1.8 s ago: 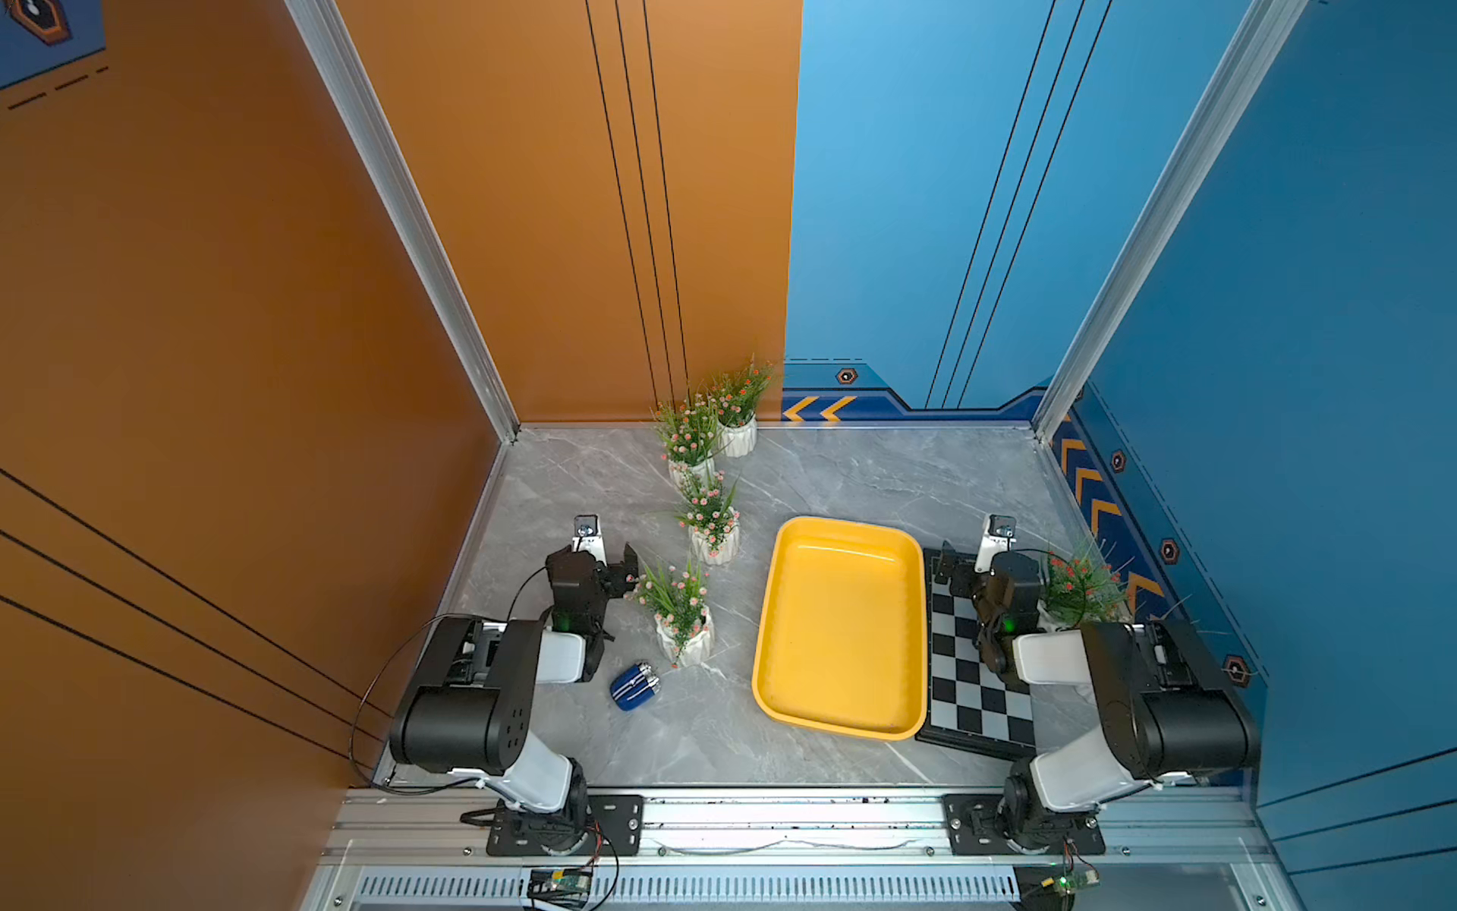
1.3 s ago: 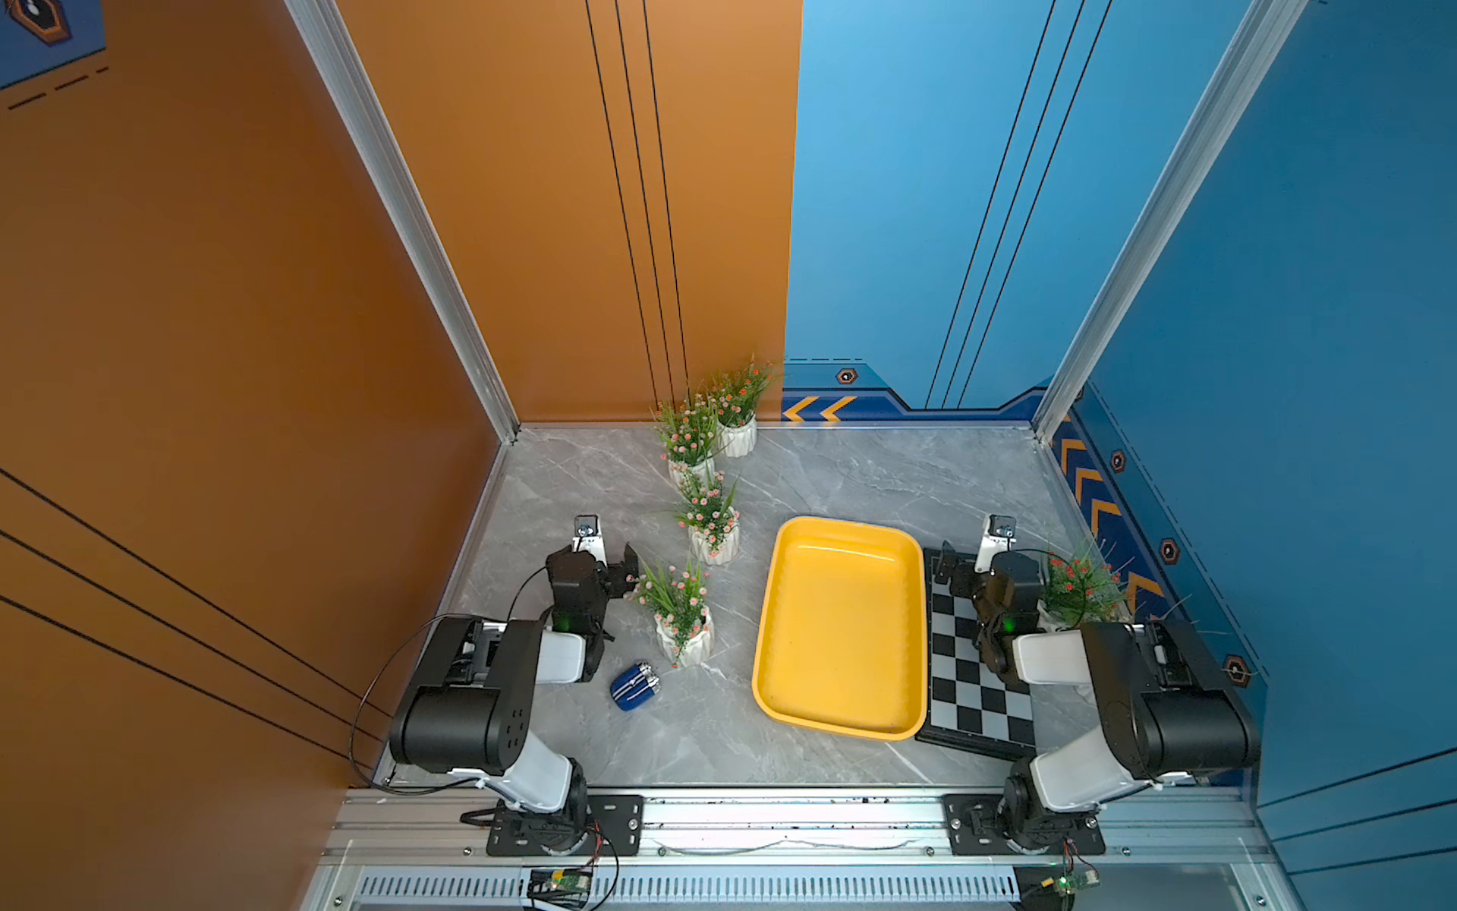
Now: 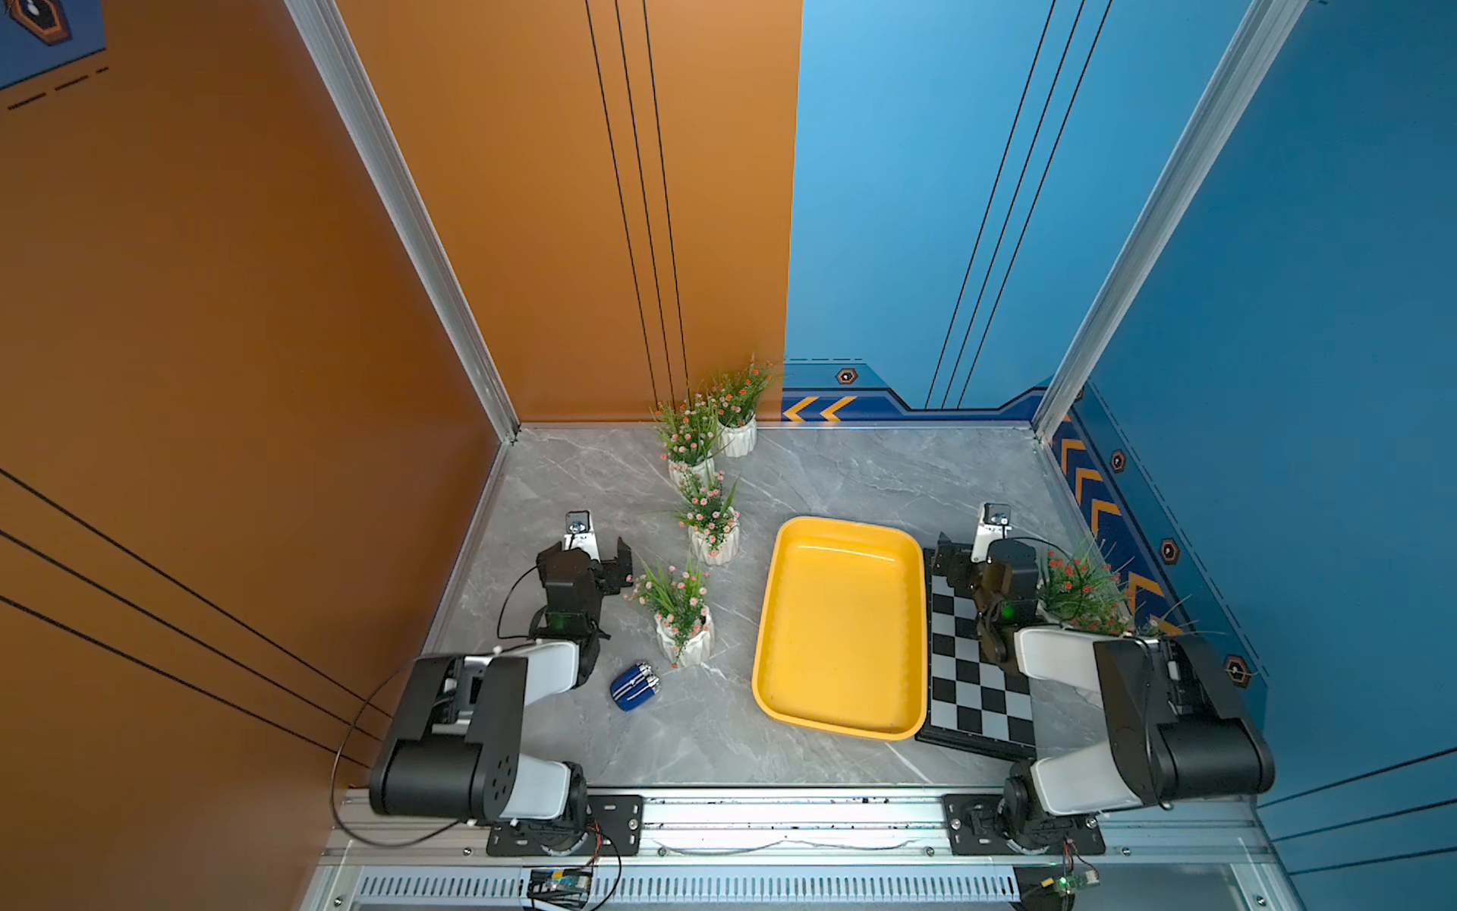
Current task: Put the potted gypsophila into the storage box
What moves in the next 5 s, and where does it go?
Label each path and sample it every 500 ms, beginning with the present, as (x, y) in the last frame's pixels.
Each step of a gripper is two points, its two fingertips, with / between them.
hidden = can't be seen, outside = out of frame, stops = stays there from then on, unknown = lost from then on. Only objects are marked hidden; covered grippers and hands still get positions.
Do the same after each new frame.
robot's left gripper: (563, 544)/(620, 541) (563, 495)/(629, 485) (745, 562)/(805, 574) (793, 565)/(849, 578) (783, 529)/(840, 547) (768, 511)/(819, 523) (780, 496)/(825, 505) (767, 489)/(812, 495) (760, 500)/(804, 505) (741, 517)/(786, 517) (735, 522)/(779, 520)
robot's right gripper: (942, 537)/(999, 541) (912, 488)/(972, 488) (858, 552)/(908, 555) (858, 573)/(902, 585) (1049, 549)/(1112, 599) (1202, 663)/(1251, 752) (1184, 715)/(1198, 795) (1181, 713)/(1182, 783) (1160, 666)/(1176, 726) (1141, 668)/(1160, 719) (1147, 678)/(1164, 716)

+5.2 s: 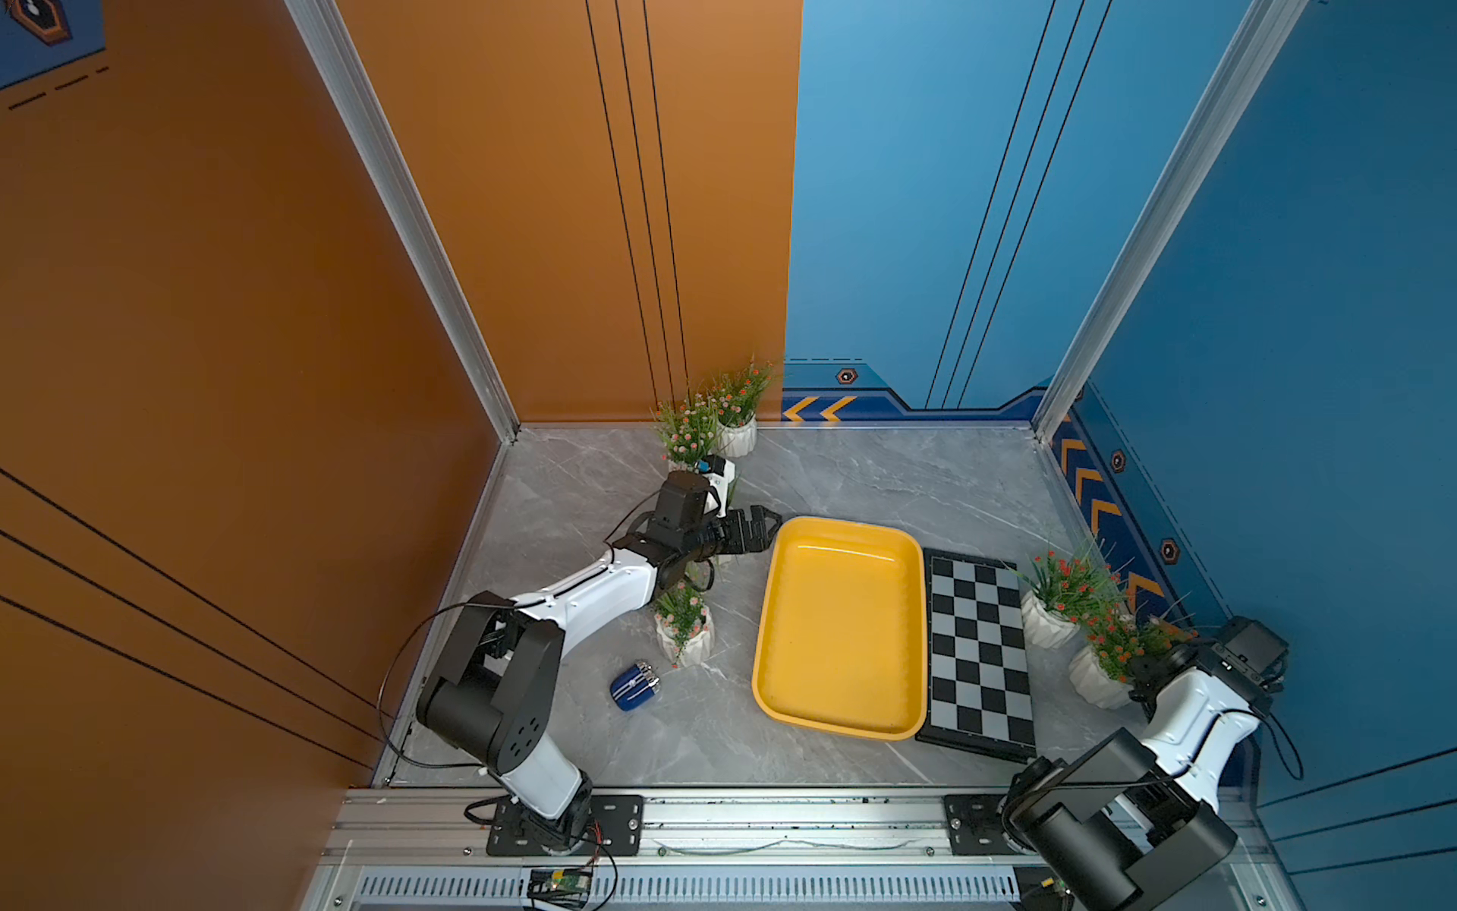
potted gypsophila with orange flowers: (1115, 658) (1115, 658) (1118, 660) (1103, 636) (1023, 575) (928, 531) (833, 547) (803, 548) stops
robot's left gripper: (736, 522)/(780, 520) (732, 519)/(776, 516) (725, 519)/(770, 517) (703, 509)/(753, 513) (693, 524)/(749, 536) (660, 583)/(719, 590) (649, 572)/(710, 578) (635, 560)/(698, 568) (637, 556)/(701, 565) (699, 539)/(760, 560) (777, 516)/(831, 547)
robot's right gripper: (1145, 679)/(1160, 713) (1141, 683)/(1148, 696) (1147, 688)/(1150, 694) (1194, 670)/(1198, 677) (1171, 575)/(1176, 581) (946, 527)/(951, 527) (855, 544)/(859, 544) (827, 540)/(831, 540) (834, 522)/(856, 523) (1051, 506)/(1100, 534) (1178, 643)/(1201, 697)

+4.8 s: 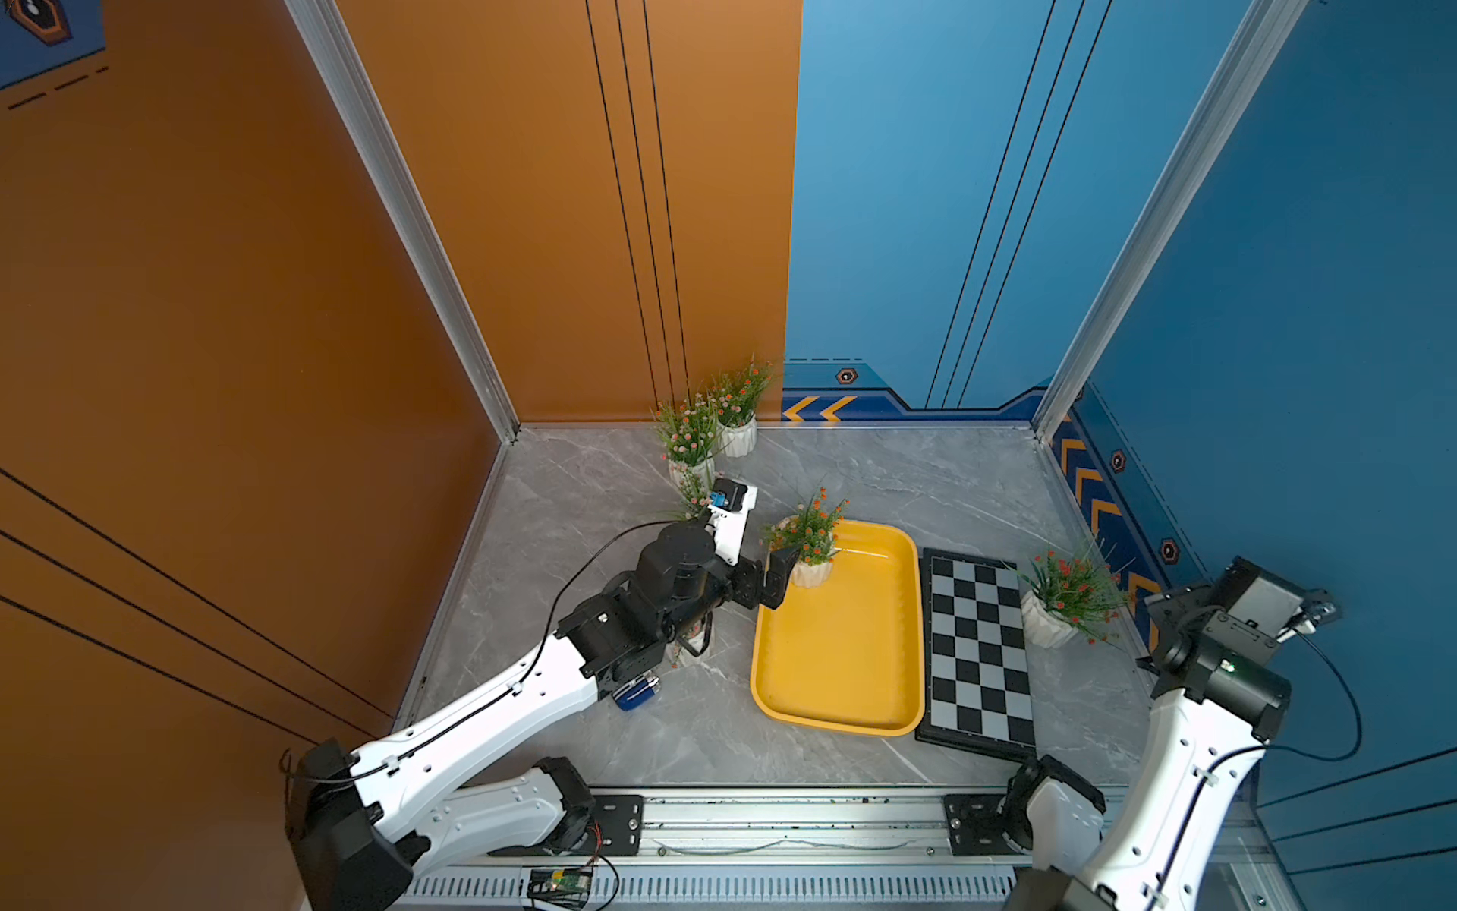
potted gypsophila with red flowers: (1061, 601) (1061, 601) (1061, 601) (1061, 599) (1063, 599) (1072, 605) (1028, 570) (955, 563) (891, 559) (874, 553) (867, 550)
robot's left gripper: (742, 523)/(799, 550) (791, 487)/(841, 516) (786, 483)/(836, 508) (784, 481)/(834, 504) (783, 481)/(833, 503) (771, 477)/(824, 501) (726, 515)/(784, 541) (714, 547)/(776, 579) (680, 551)/(745, 577) (652, 537)/(717, 552) (651, 531)/(715, 543)
robot's right gripper: (1183, 600)/(1217, 654) (1146, 663)/(1163, 707) (1093, 633)/(1114, 666) (1082, 611)/(1102, 639) (1083, 620)/(1089, 627) (1095, 627)/(1099, 632) (1061, 582)/(1067, 586) (957, 575)/(964, 576) (919, 556)/(925, 557) (895, 552)/(900, 553) (891, 553)/(896, 554)

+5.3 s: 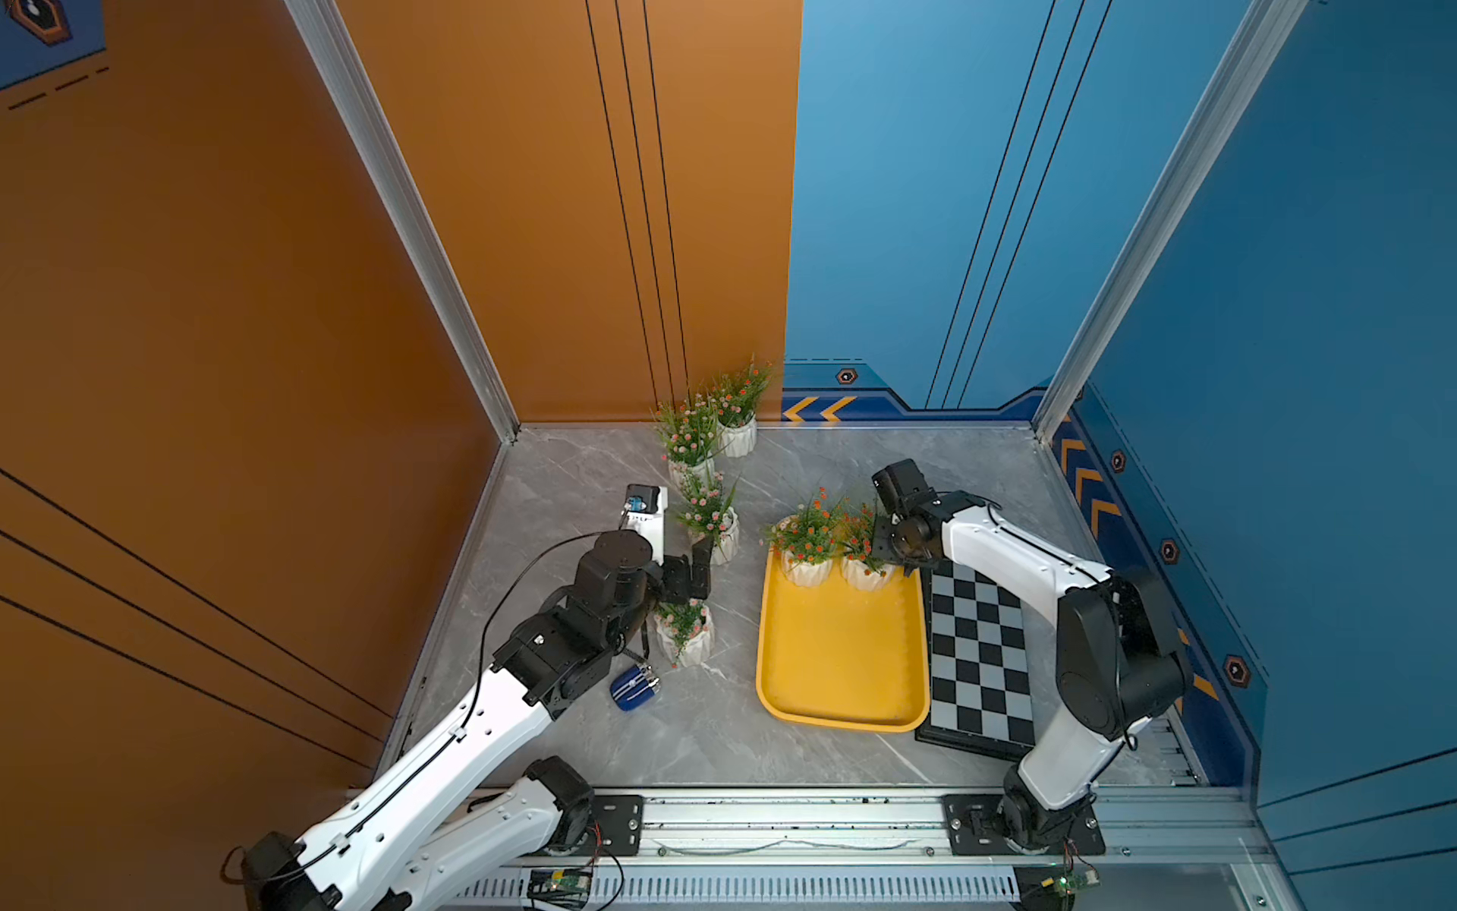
potted gypsophila with pink flowers: (678, 615) (678, 615) (678, 615) (678, 615) (678, 615) (678, 615) (677, 615) (678, 615) (682, 613) (706, 594) (753, 582)
robot's left gripper: (646, 530)/(710, 540) (643, 532)/(707, 540) (629, 548)/(694, 557) (614, 571)/(677, 576) (598, 603)/(660, 606) (585, 612)/(648, 615) (580, 622)/(643, 624) (577, 624)/(640, 625) (576, 624)/(639, 626) (590, 616)/(654, 617) (642, 568)/(705, 571)
robot's right gripper: (891, 550)/(896, 551) (891, 527)/(913, 532) (889, 522)/(923, 527) (825, 586)/(860, 581) (743, 630)/(775, 620) (715, 630)/(743, 621) (702, 624)/(728, 616) (702, 614)/(720, 609) (707, 607)/(713, 605) (737, 597)/(742, 595) (782, 588)/(788, 587)

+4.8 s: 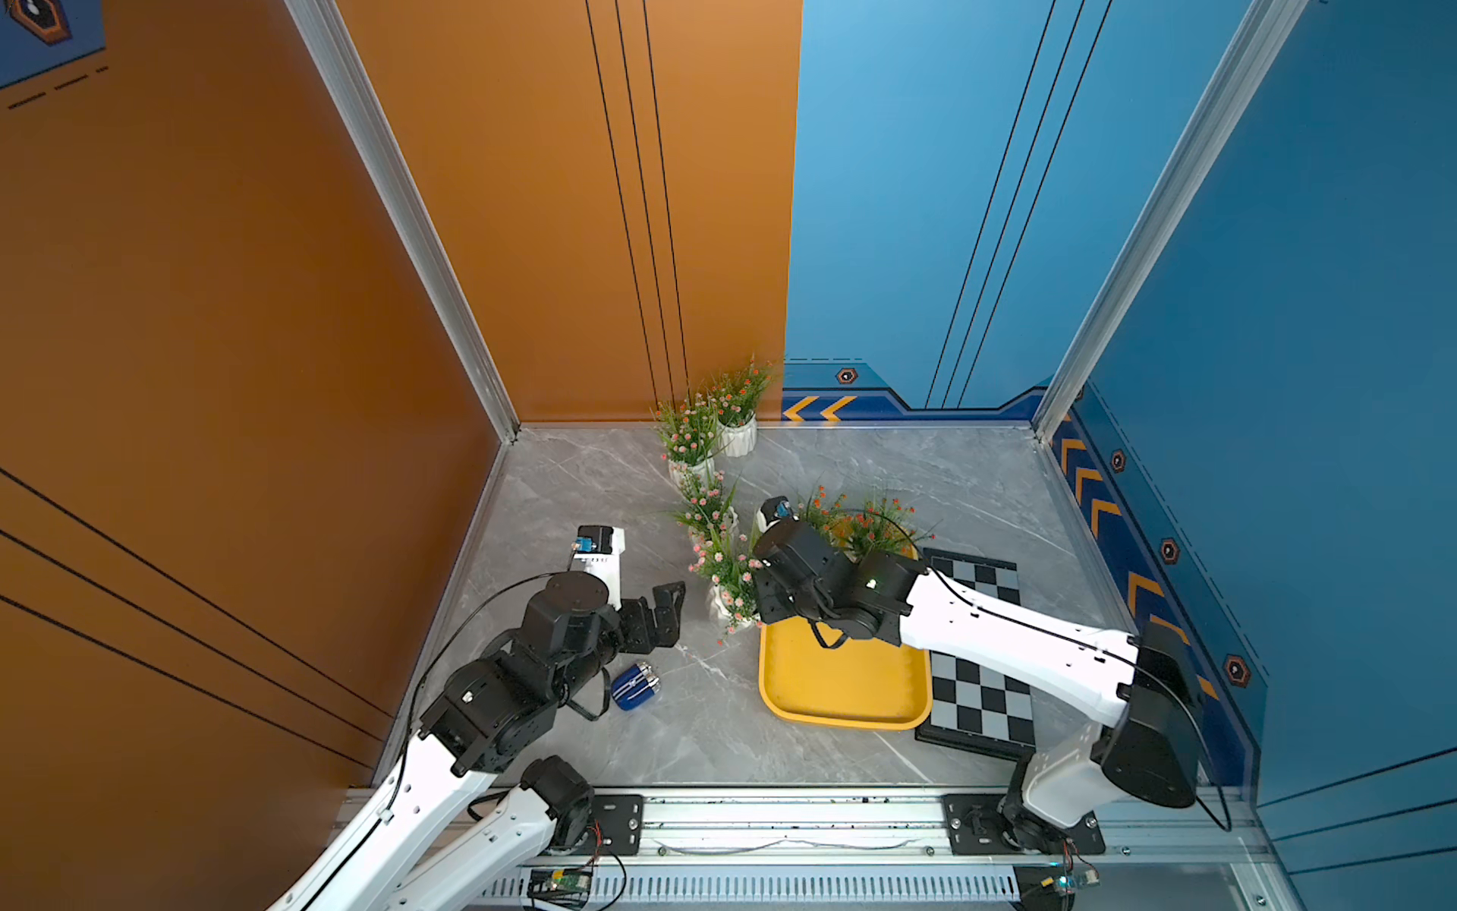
potted gypsophila with pink flowers: (731, 576) (778, 589) (833, 579) (822, 597) (806, 596) stops
robot's left gripper: (623, 586)/(685, 588) (659, 568)/(720, 570) (678, 566)/(739, 568) (677, 553)/(740, 560) (671, 552)/(733, 559) (661, 556)/(722, 562) (660, 558)/(722, 563) (654, 563)/(715, 567) (650, 562)/(712, 567) (619, 548)/(684, 547) (576, 543)/(638, 530)
robot's right gripper: (762, 581)/(768, 579) (805, 597)/(811, 595) (864, 592)/(870, 591) (857, 603)/(863, 602) (826, 603)/(832, 602) (824, 592)/(829, 592) (822, 590)/(829, 590) (815, 581)/(838, 581) (840, 539)/(875, 540) (791, 474)/(834, 466) (749, 463)/(782, 455)

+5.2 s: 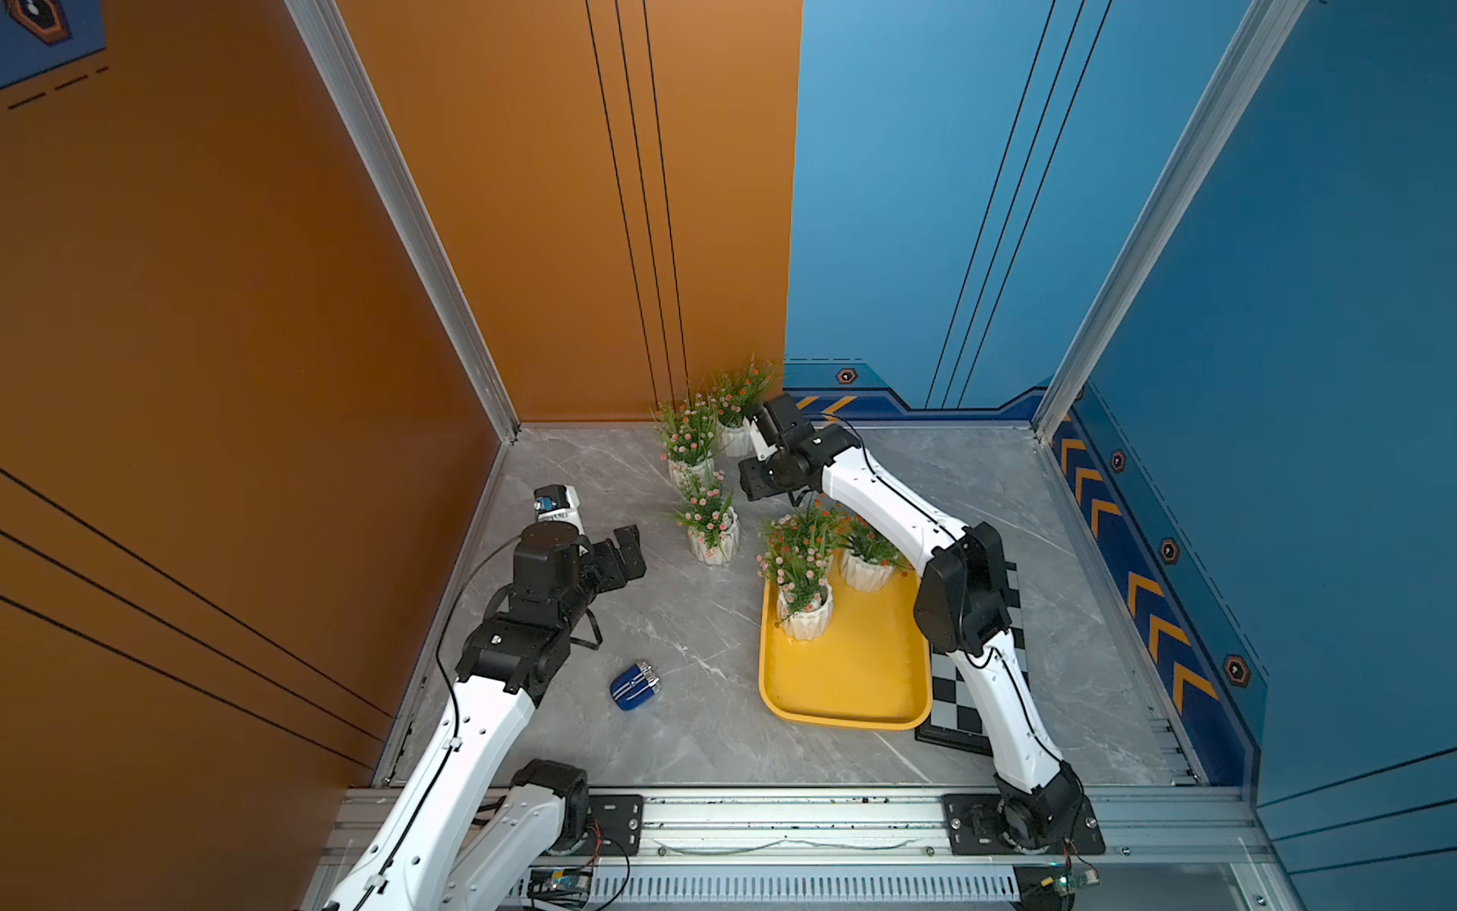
potted gypsophila with pink flowers: (710, 519) (705, 523) (703, 524) (701, 524) (700, 524) (700, 524) (700, 524) (702, 524) (709, 495) (761, 507) (842, 559)
robot's left gripper: (576, 545)/(635, 530) (578, 543)/(635, 527) (579, 540)/(635, 525) (579, 544)/(635, 527) (580, 546)/(635, 529) (578, 545)/(633, 528) (577, 545)/(633, 528) (577, 546)/(633, 529) (580, 546)/(635, 531) (613, 553)/(667, 548) (670, 562)/(727, 571)
robot's right gripper: (743, 484)/(769, 477) (730, 512)/(751, 505) (729, 512)/(750, 506) (727, 513)/(746, 508) (723, 500)/(743, 495) (713, 523)/(730, 518) (719, 524)/(732, 521) (724, 518)/(729, 517) (732, 489)/(737, 488) (774, 475)/(780, 473) (889, 532)/(894, 530)

